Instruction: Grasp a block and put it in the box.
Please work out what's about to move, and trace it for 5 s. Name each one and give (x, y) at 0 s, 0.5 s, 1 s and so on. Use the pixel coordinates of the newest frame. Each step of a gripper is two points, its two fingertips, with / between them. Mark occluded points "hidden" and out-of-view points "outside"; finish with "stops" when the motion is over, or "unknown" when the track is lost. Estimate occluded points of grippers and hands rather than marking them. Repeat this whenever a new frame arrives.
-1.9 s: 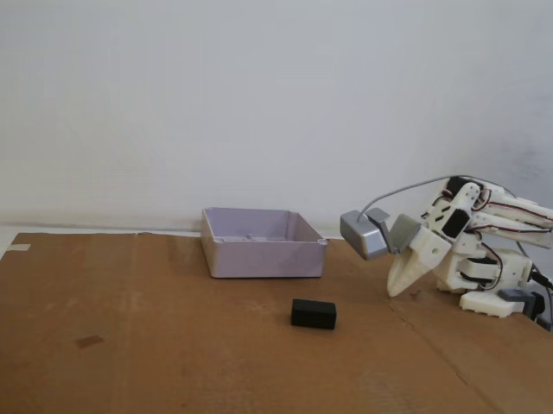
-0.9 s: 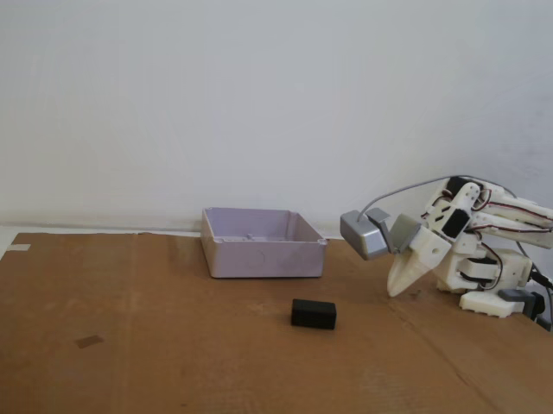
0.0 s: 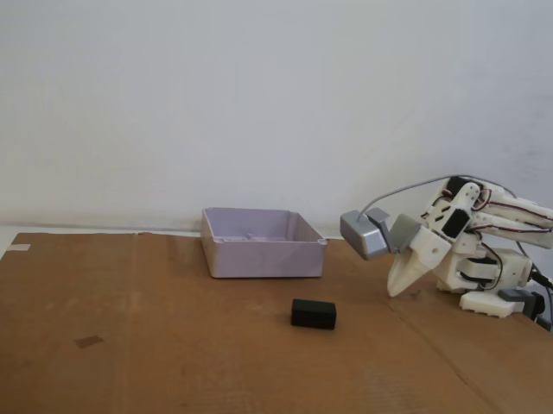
gripper: (389, 292)/(389, 292) (389, 292)/(389, 292) (389, 288)/(389, 288) (373, 270)/(373, 270) (357, 263)/(357, 263) (348, 259)/(348, 259) (337, 271)/(337, 271) (335, 270)/(335, 270) (314, 280)/(314, 280) (311, 280)/(311, 280) (310, 282)/(290, 266)

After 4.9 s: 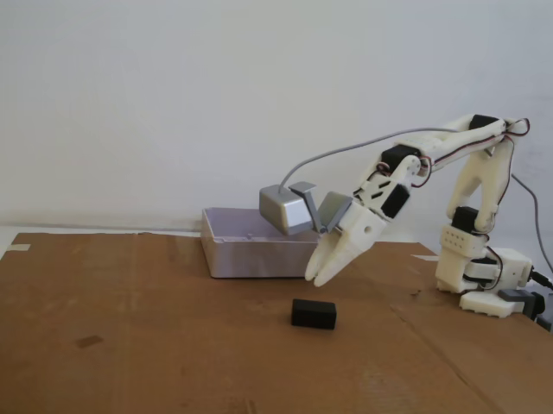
gripper: (310, 282)/(299, 272) (311, 281)/(274, 249) (324, 296)/(284, 266) (320, 311)/(279, 282) (318, 324)/(277, 297) (317, 329)/(275, 302) (313, 329)/(271, 302) (306, 326)/(278, 307) (306, 327)/(289, 315) stops

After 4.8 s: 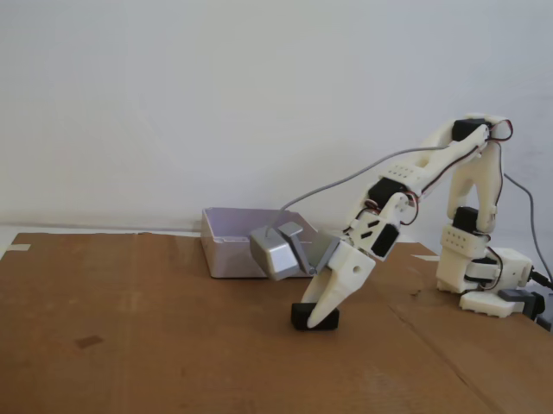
black block: (314, 317) (313, 299) (300, 255) (287, 211) (280, 194) (279, 189) (279, 207) (273, 223) (266, 224) (264, 230) (266, 240)
gripper: (306, 326)/(291, 316) (302, 303)/(287, 290) (288, 255)/(276, 239) (274, 202)/(266, 185) (268, 188)/(262, 172) (269, 179)/(264, 164) (268, 198)/(262, 185) (264, 222)/(256, 209) (253, 218)/(247, 205) (254, 227)/(247, 215) (256, 240)/(249, 228)

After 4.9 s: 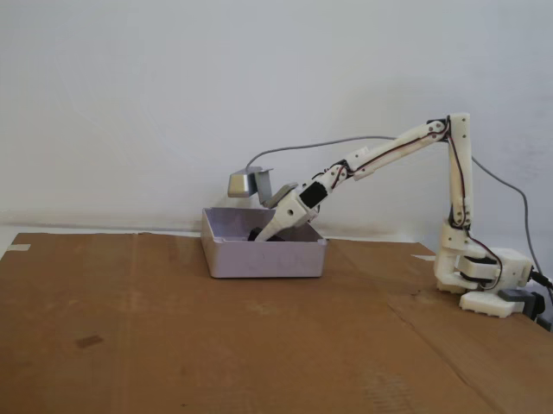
gripper: (256, 239)/(249, 226) (256, 241)/(249, 229) (253, 236)/(243, 219) (246, 225)/(238, 207) (240, 212)/(232, 193) (236, 201)/(229, 181) (234, 176)/(230, 160) (236, 156)/(236, 156) (238, 158)/(238, 158) (267, 156)/(267, 156) (281, 148)/(281, 148)

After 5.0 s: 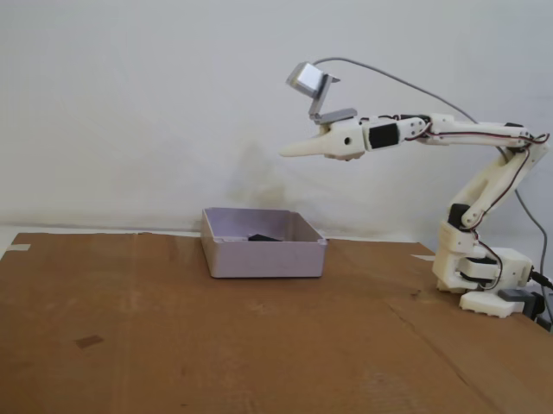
gripper: (281, 148)/(281, 148) (303, 161)/(303, 161) (321, 171)/(321, 171) (330, 181)/(330, 181) (335, 195)/(335, 195) (338, 198)/(338, 198) (341, 212)/(341, 212) (356, 255)/(356, 255) (385, 287)/(385, 287) stops

